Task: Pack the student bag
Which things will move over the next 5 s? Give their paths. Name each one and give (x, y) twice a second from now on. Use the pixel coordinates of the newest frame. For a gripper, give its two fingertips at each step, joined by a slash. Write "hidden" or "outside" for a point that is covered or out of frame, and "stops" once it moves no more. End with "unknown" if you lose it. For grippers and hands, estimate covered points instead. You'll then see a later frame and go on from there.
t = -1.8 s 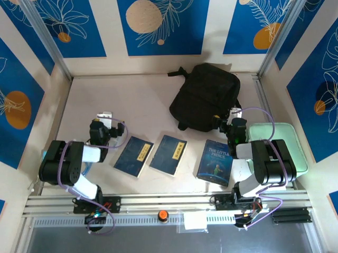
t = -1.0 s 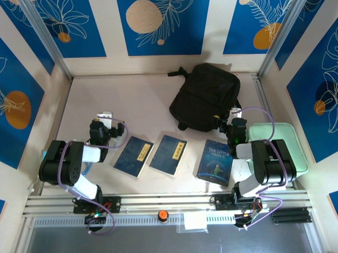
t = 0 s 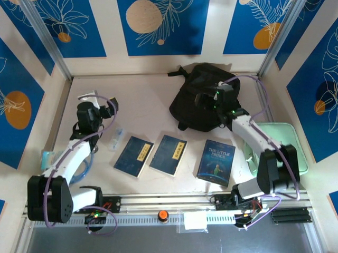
black backpack: (205, 98) (205, 98) (185, 102) (185, 102) (185, 103) (184, 103) (182, 103) stops
robot's left gripper: (94, 104)/(112, 100) (113, 114)/(127, 108) (123, 113)/(136, 108) (155, 108)/(166, 107) (161, 122)/(168, 122) (163, 127)/(168, 127) (175, 123)/(180, 124) (179, 126)/(183, 128) (182, 128)/(183, 128) (182, 126)/(182, 126) (180, 124)/(180, 124)
robot's right gripper: (200, 99)/(218, 103) (187, 111)/(201, 116) (154, 114)/(168, 117) (180, 107)/(192, 113) (192, 125)/(197, 129) (194, 129)/(197, 132) (193, 128)/(196, 131) (193, 128)/(196, 131) (193, 128)/(196, 131) (192, 126)/(196, 130) (190, 118)/(196, 125)

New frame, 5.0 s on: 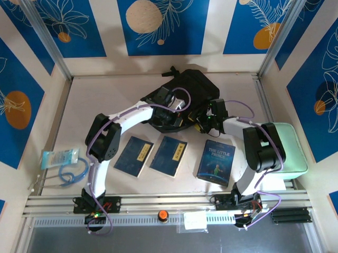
robot's left gripper: (180, 124)/(180, 124) (174, 126)/(174, 126) (158, 126)/(158, 126) (149, 126)/(149, 126) (168, 129)/(168, 129) (180, 134)/(180, 134) (181, 134)/(181, 134) (181, 133)/(181, 133) (175, 131)/(175, 131) (159, 131)/(159, 131) (149, 135)/(149, 135)
robot's right gripper: (190, 118)/(196, 125) (194, 120)/(195, 121) (194, 118)/(195, 120) (196, 117)/(197, 118) (198, 113)/(199, 114) (204, 110)/(205, 111) (196, 115)/(203, 126) (189, 124)/(194, 133) (192, 128)/(193, 131) (194, 128)/(195, 130) (190, 127)/(192, 129)

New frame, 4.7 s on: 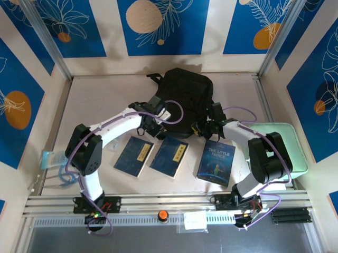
robot's left gripper: (154, 131)/(154, 131) (152, 133)/(152, 133) (172, 129)/(172, 129) (175, 128)/(175, 128) (173, 128)/(173, 128) (158, 130)/(158, 130) (154, 131)/(154, 131) (158, 127)/(158, 127) (165, 125)/(165, 125) (158, 128)/(158, 128) (153, 127)/(153, 127)
robot's right gripper: (194, 128)/(195, 130) (188, 126)/(190, 128) (202, 114)/(204, 116) (192, 122)/(200, 132) (191, 126)/(194, 130) (194, 126)/(195, 128) (194, 126)/(194, 127) (191, 124)/(196, 131) (182, 123)/(188, 134) (184, 126)/(185, 128) (185, 124)/(185, 125)

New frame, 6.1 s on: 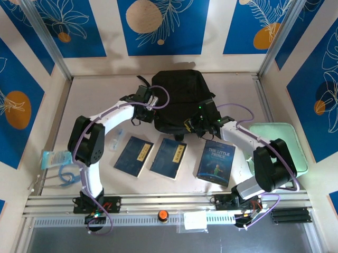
black backpack: (181, 102) (180, 102) (175, 100) (172, 97) stops
The Little Prince book: (216, 162) (216, 162) (216, 162) (216, 161) (214, 156) (212, 151) (210, 145) (210, 142) stops
robot's left gripper: (149, 118)/(149, 118) (147, 113)/(147, 113) (138, 108)/(141, 108) (123, 112)/(137, 111) (141, 115)/(157, 115) (170, 119)/(184, 121) (190, 130)/(201, 132) (193, 135)/(201, 137) (194, 138)/(201, 139) (196, 138)/(202, 139) (198, 137)/(202, 137)
robot's right gripper: (187, 124)/(188, 126) (188, 125)/(189, 127) (176, 124)/(178, 127) (184, 119)/(195, 126) (210, 144)/(221, 152) (206, 130)/(215, 138) (216, 125)/(225, 132) (223, 142)/(227, 145) stops

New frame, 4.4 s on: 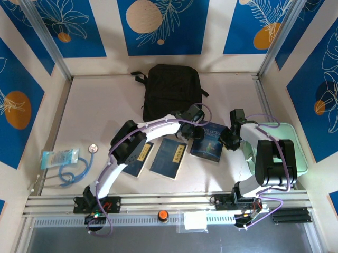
The Little Prince book: (209, 141) (211, 142) (213, 135) (209, 132) (193, 111) (177, 90) (171, 82) (171, 84) (171, 86) (176, 94) (196, 100)
robot's left gripper: (196, 138)/(201, 139) (198, 138)/(201, 138) (206, 134)/(210, 134) (203, 132)/(205, 132) (178, 102)/(179, 102) (169, 90)/(170, 89) (166, 84)/(167, 83) (167, 88)/(167, 87) (168, 89)/(168, 88) (162, 100)/(166, 93) (161, 115)/(168, 111)
robot's right gripper: (221, 143)/(224, 146) (223, 143)/(225, 145) (222, 141)/(223, 143) (220, 138)/(223, 142) (207, 119)/(213, 130) (186, 105)/(189, 117) (182, 96)/(183, 107) (181, 93)/(182, 105) (178, 90)/(178, 97) (182, 98)/(182, 99) (201, 106)/(202, 107)

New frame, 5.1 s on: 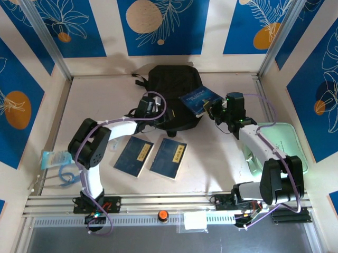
black backpack: (175, 98) (177, 100) (180, 102) stops
The Little Prince book: (201, 101) (212, 102) (222, 102) (232, 103) (233, 104) (233, 106) (236, 109) (231, 116) (224, 117) (220, 115) (215, 114)
robot's left gripper: (166, 118)/(173, 115) (182, 130)/(191, 130) (188, 121)/(197, 126) (199, 128)/(205, 132) (205, 127)/(209, 128) (206, 127)/(208, 128) (205, 123)/(205, 123) (195, 104)/(195, 104) (193, 103)/(195, 103) (177, 108)/(185, 114) (179, 113)/(186, 121)
robot's right gripper: (205, 106)/(206, 108) (217, 108)/(218, 109) (227, 108)/(228, 109) (235, 110)/(235, 111) (234, 112)/(235, 113) (235, 113)/(236, 114) (238, 116)/(238, 117) (237, 123)/(237, 124) (217, 125)/(218, 126) (216, 116)/(217, 118) (216, 116)/(217, 118)

